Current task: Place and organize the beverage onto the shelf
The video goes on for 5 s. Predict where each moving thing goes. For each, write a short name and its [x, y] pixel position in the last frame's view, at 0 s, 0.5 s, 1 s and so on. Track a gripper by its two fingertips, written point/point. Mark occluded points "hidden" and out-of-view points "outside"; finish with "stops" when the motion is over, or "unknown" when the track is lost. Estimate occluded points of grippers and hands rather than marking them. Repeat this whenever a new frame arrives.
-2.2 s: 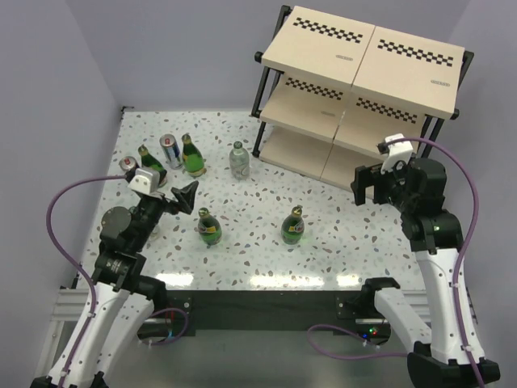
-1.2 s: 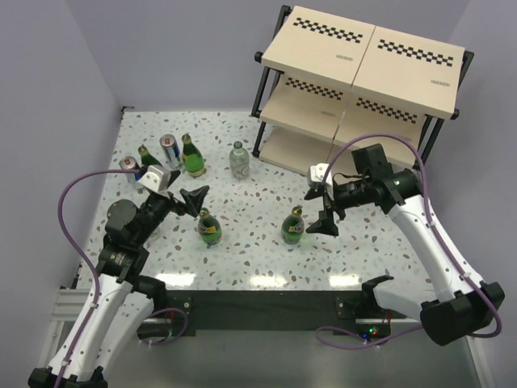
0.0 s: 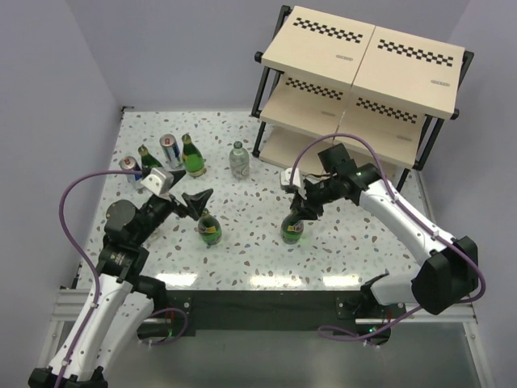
green glass bottle: [292, 226] [295, 228] [298, 231] [300, 229] [304, 220] [307, 213] [309, 210] [309, 208] [309, 207] [306, 208] [299, 207]
robot's left gripper: [186, 172]/[212, 189] [193, 173]/[217, 192] [198, 175]/[220, 195] [213, 176]/[231, 196] [233, 178]/[250, 201] [272, 188]/[287, 215] [293, 192]/[307, 218] [306, 196]/[320, 221] [309, 193]/[322, 216] [309, 196]/[320, 215] [299, 205]/[311, 222]
robot's right gripper: [291, 218]/[290, 210] [294, 220]/[293, 212] [296, 220]/[296, 212] [298, 218]/[299, 210] [302, 204]/[305, 196] [306, 196]/[310, 189] [309, 191]/[314, 185] [310, 189]/[314, 182] [309, 188]/[313, 182] [307, 190]/[311, 183] [306, 189]/[317, 168]

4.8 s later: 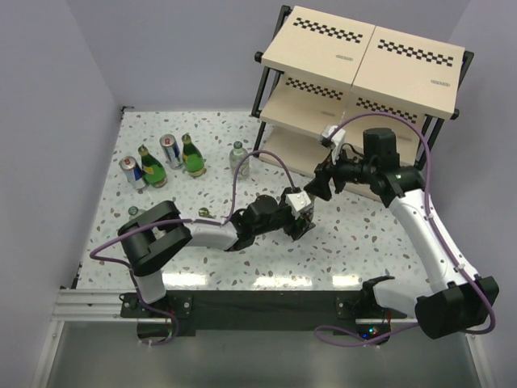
green glass bottle: [303, 210] [293, 195] [286, 173] [284, 157] [283, 154] [283, 152] [285, 151] [289, 149] stops
robot's left gripper: [303, 205]/[314, 223] [290, 191]/[304, 206] [283, 165]/[299, 176] [283, 154]/[300, 165] [282, 153]/[298, 163] [282, 150]/[298, 160] [283, 147]/[299, 157] [283, 146]/[299, 156] [283, 145]/[299, 155] stops
robot's right gripper: [303, 190]/[313, 172] [318, 185]/[333, 165] [319, 192]/[331, 172] stops

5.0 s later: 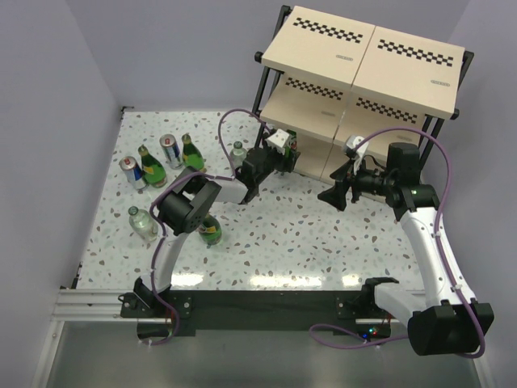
robot's left gripper: [283, 142]/[299, 152] [283, 138]/[300, 148] [281, 137]/[298, 147] [278, 137]/[295, 145] [277, 136]/[295, 145] [275, 134]/[296, 143] [272, 136]/[294, 145] [275, 137]/[292, 144] [273, 135]/[292, 142] [269, 131]/[293, 140] [268, 137]/[293, 148]

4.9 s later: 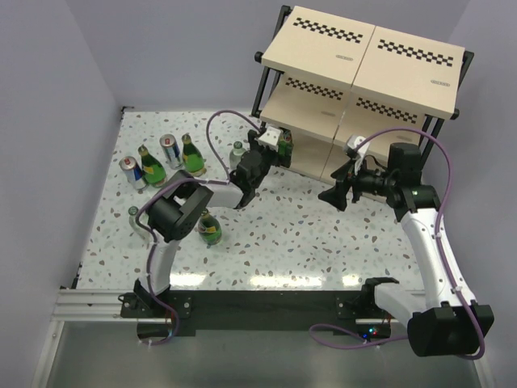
green glass bottle: [209, 228] [209, 228] [209, 228] [209, 228] [209, 228] [209, 228] [210, 227] [222, 226] [250, 221] [278, 215] [290, 213]
robot's left gripper: [268, 135]/[292, 145] [269, 139]/[294, 152] [237, 132]/[266, 151] [190, 155]/[222, 171] [133, 168]/[171, 169] [97, 184]/[135, 171] [97, 185]/[135, 172] [127, 174]/[165, 175] [227, 188]/[245, 215] [270, 216]/[277, 244] [288, 198]/[299, 224]
robot's right gripper: [319, 196]/[331, 175] [319, 197]/[330, 176] [316, 222]/[319, 194] [281, 244]/[270, 216] [223, 239]/[222, 211] [201, 228]/[208, 206] [201, 218]/[205, 209] [225, 218]/[226, 208] [268, 207]/[270, 198] [287, 204]/[289, 195] [286, 205]/[288, 197]

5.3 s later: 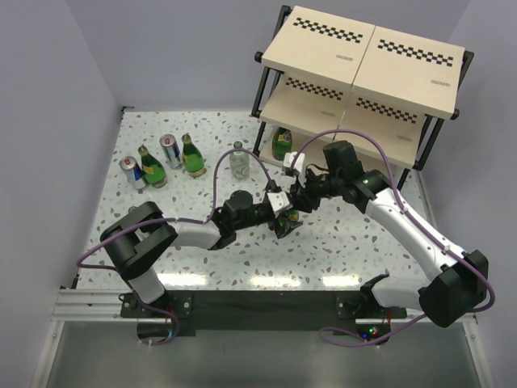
green glass bottle: [289, 214] [285, 216] [283, 212] [292, 190] [300, 171] [300, 168] [301, 166] [302, 164] stops
robot's left gripper: [291, 197]/[302, 223] [293, 201]/[301, 220] [283, 205]/[293, 222] [292, 181]/[304, 196] [301, 161]/[314, 175] [299, 157]/[313, 169] [298, 156]/[312, 168] [299, 152]/[314, 163] [303, 148]/[317, 160] stops
robot's right gripper: [286, 206]/[288, 197] [286, 205]/[289, 194] [298, 200]/[307, 172] [313, 187]/[327, 162] [318, 178]/[338, 156] [320, 177]/[340, 155] stops

